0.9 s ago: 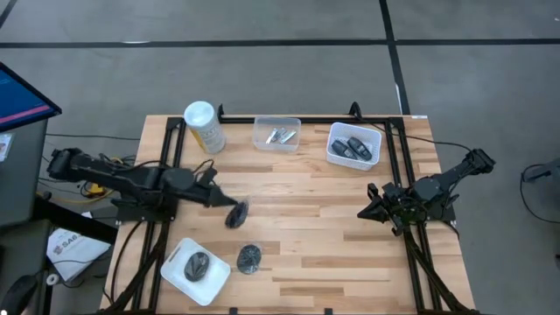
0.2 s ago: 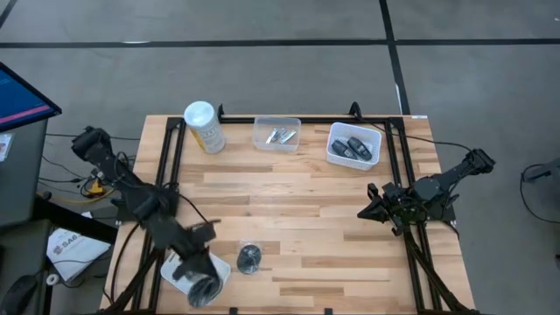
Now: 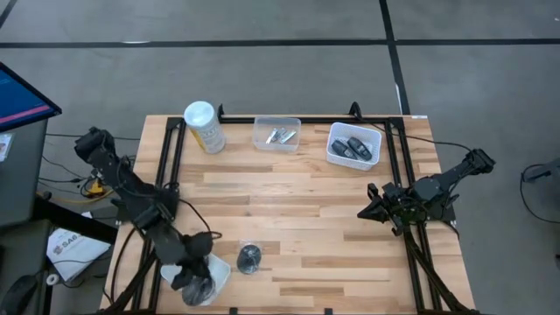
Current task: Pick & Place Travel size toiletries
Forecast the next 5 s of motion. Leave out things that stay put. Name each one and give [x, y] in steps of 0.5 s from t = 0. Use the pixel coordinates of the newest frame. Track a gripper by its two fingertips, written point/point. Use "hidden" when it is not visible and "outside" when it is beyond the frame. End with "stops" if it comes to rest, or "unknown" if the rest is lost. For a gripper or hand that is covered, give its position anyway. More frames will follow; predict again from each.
round black toiletry packet: [198, 290] [204, 270] stops
round black toiletry packet: [249, 258] [249, 258] [249, 258] [249, 258] [249, 258] [249, 258] [249, 258] [250, 258] [253, 253] [264, 240] [245, 245]
robot's left gripper: [210, 277]/[210, 277] [212, 259]/[212, 259] [209, 261]/[209, 264] [208, 267]/[206, 281] [248, 226]/[251, 240] [262, 231]/[264, 246] [260, 232]/[264, 246] [258, 236]/[261, 245] [260, 236]/[260, 236] [266, 227]/[266, 227] [235, 251]/[235, 251]

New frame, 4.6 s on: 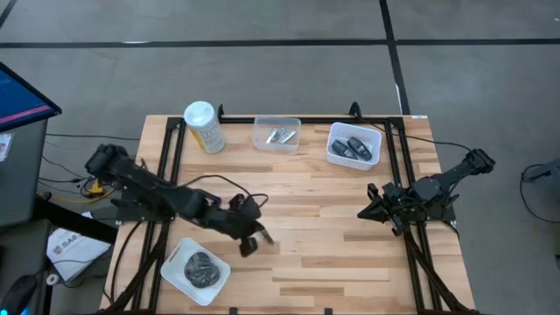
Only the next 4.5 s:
round black toiletry packet: [266, 237] [240, 247] [214, 257] [187, 267] stops
robot's left gripper: [263, 228]/[263, 228] [225, 260]/[225, 260] [191, 259]/[191, 259] [180, 263]/[180, 263] [185, 265]/[185, 273] [200, 253]/[200, 267] [190, 181]/[181, 196] [175, 189]/[161, 203] [185, 223]/[170, 235] [185, 232]/[170, 244]

